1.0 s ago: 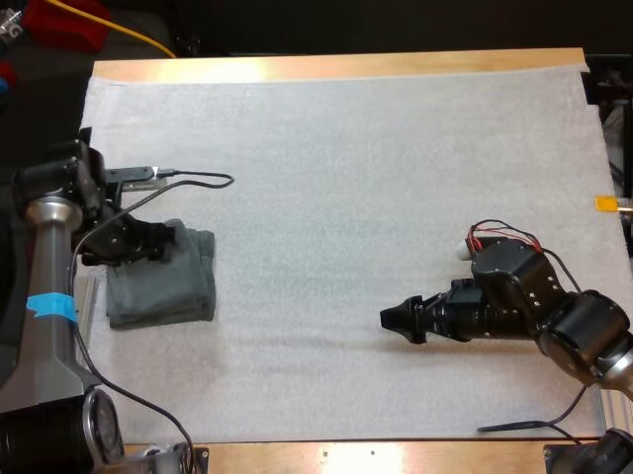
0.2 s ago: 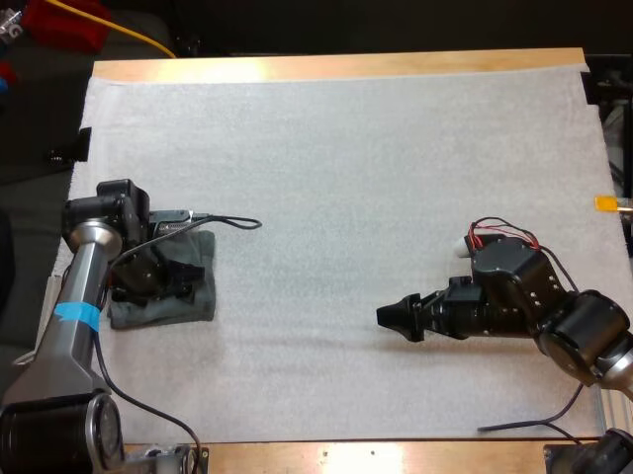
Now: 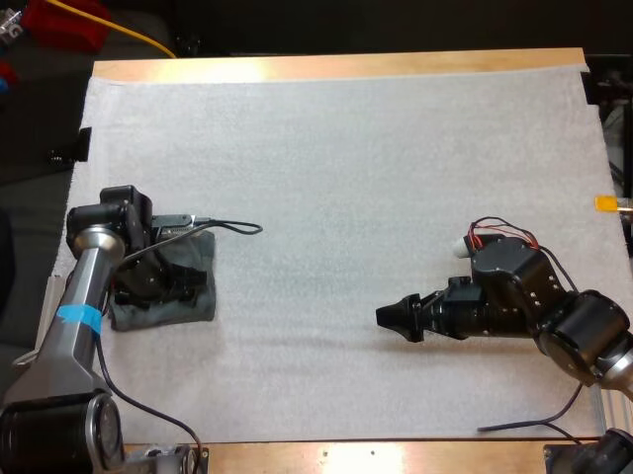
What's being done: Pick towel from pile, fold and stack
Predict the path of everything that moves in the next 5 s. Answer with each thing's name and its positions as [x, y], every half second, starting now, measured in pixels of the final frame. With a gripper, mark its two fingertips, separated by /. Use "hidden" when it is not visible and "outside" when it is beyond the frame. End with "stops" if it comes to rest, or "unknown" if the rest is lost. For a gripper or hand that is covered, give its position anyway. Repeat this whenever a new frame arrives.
robot's left gripper: [153, 295]/[197, 285] [151, 287]/[194, 277] [133, 231]/[179, 222] [131, 220]/[176, 212] [151, 240]/[193, 232] [147, 236]/[190, 228] [123, 229]/[171, 220] [109, 232]/[161, 220] [103, 243]/[157, 232] [123, 248]/[178, 242] [100, 247]/[160, 243]
robot's right gripper: [380, 318]/[421, 291] [379, 316]/[419, 289] [364, 301]/[400, 272] [363, 299]/[399, 270] [363, 299]/[399, 270] [363, 299]/[399, 270] [363, 299]/[399, 270] [365, 292]/[404, 265] [429, 262]/[476, 244] [517, 249]/[573, 245] [558, 267]/[628, 257]

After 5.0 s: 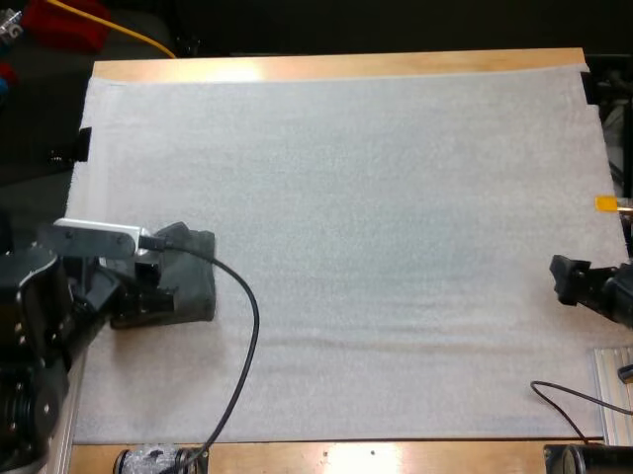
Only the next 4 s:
robot's left gripper: [100, 247]/[160, 243] [89, 279]/[154, 285] [58, 371]/[129, 379] [49, 469]/outside [54, 471]/outside [95, 407]/[158, 414] [127, 346]/[183, 353] [137, 342]/[191, 348] [137, 341]/[191, 347]
robot's right gripper: [558, 267]/[628, 257] [581, 290]/outside [585, 334]/outside [590, 369]/outside [586, 380]/outside [588, 349]/outside [564, 324]/outside [547, 339]/[614, 328] [547, 339]/[614, 328]

